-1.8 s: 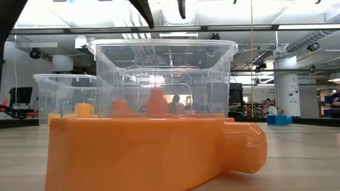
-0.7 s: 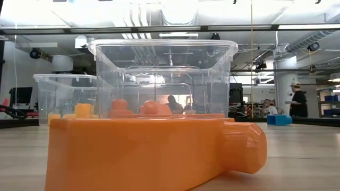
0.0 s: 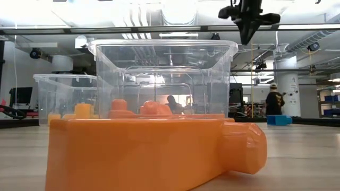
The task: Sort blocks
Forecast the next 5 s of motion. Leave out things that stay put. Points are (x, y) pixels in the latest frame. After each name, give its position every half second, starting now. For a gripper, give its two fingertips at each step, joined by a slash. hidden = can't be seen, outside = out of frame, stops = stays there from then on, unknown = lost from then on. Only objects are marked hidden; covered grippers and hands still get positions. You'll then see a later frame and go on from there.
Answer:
blue toy block: (279, 120) (279, 120) (279, 120) (279, 120) (279, 120) (279, 120) (276, 120) (271, 120) (266, 120) (264, 120) (264, 113)
right gripper: (243, 45)/(246, 45) (252, 73)/(255, 73) (264, 88)/(267, 88) (273, 102)/(278, 102) (266, 112)/(282, 108) (263, 118)/(286, 113) (262, 120)/(285, 116) (258, 121)/(281, 117) (254, 122)/(276, 118) (254, 123)/(274, 118) (253, 116)/(273, 111)

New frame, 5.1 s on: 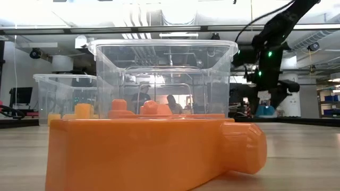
blue toy block: (263, 111) (239, 40) hidden hidden hidden hidden hidden hidden hidden hidden hidden
right gripper: (252, 114)/(273, 109) (229, 36)/(249, 45) outside outside outside (317, 36)/(321, 35) outside outside outside outside outside

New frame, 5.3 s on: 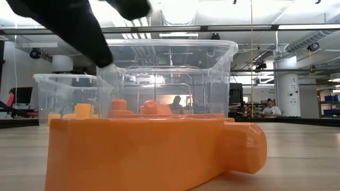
curved orange toy block: (155, 156) (155, 156) (155, 156) (155, 156) (165, 153) (161, 102) (157, 52) (154, 2) (130, 27) (133, 47) (127, 97)
left gripper: (106, 65)/(139, 17) (110, 101)/(161, 63) (127, 149)/(184, 173) (137, 154)/(185, 177) (150, 157)/(176, 166) outside outside outside (126, 29)/(131, 27) (126, 49)/(131, 48) (122, 51)/(134, 50)
right gripper: outside outside outside outside outside outside outside outside outside (221, 4)/(224, 5) (215, 7)/(217, 8)

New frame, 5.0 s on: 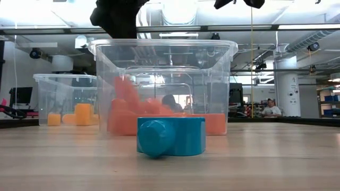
curved orange toy block: (127, 97) (134, 104) stops
left gripper: (122, 51)/(134, 50) (142, 28)/(149, 22) (141, 15)/(147, 11) (136, 5)/(141, 5) outside (130, 8)/(134, 2) (126, 13)/(131, 8) (123, 16)/(129, 12) (123, 16)/(128, 13) stops
right gripper: (215, 7)/(217, 8) (212, 2)/(214, 3) (199, 17)/(202, 17) (184, 37)/(187, 37) (183, 61)/(186, 61) (187, 81)/(191, 81) (186, 88)/(192, 88) (178, 101)/(195, 100) (174, 114)/(200, 112) (175, 116)/(200, 115) (177, 106)/(198, 105)

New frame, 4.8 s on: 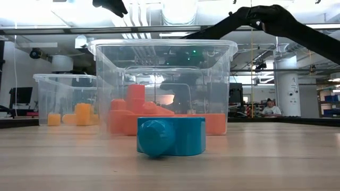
left gripper: (122, 18)/(127, 14) (121, 18)/(126, 15) (120, 19)/(125, 15) (120, 21)/(124, 18) (119, 25)/(124, 22) stops
right gripper: (175, 116)/(199, 115) (179, 90)/(197, 90) (183, 64)/(195, 65) (188, 56)/(196, 57) (189, 77)/(197, 77) (187, 99)/(197, 99) (181, 109)/(197, 108) (175, 110)/(197, 109) (172, 110)/(196, 109) (170, 107)/(193, 110) (169, 109)/(192, 113)

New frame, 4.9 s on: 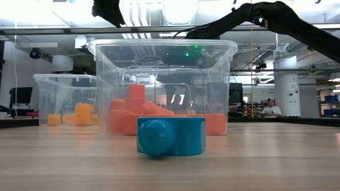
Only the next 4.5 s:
yellow toy block: hidden hidden hidden (170, 91) (153, 76) (125, 52) (106, 47) (99, 54) (96, 61) (82, 87)
right gripper: (169, 106)/(191, 110) (171, 120)/(194, 121) (172, 120)/(188, 121) (165, 99)/(181, 101) (146, 76)/(160, 78) (119, 53)/(129, 55) (101, 49)/(110, 51) (95, 54)/(104, 58) (91, 58)/(101, 64) (87, 60)/(101, 69)

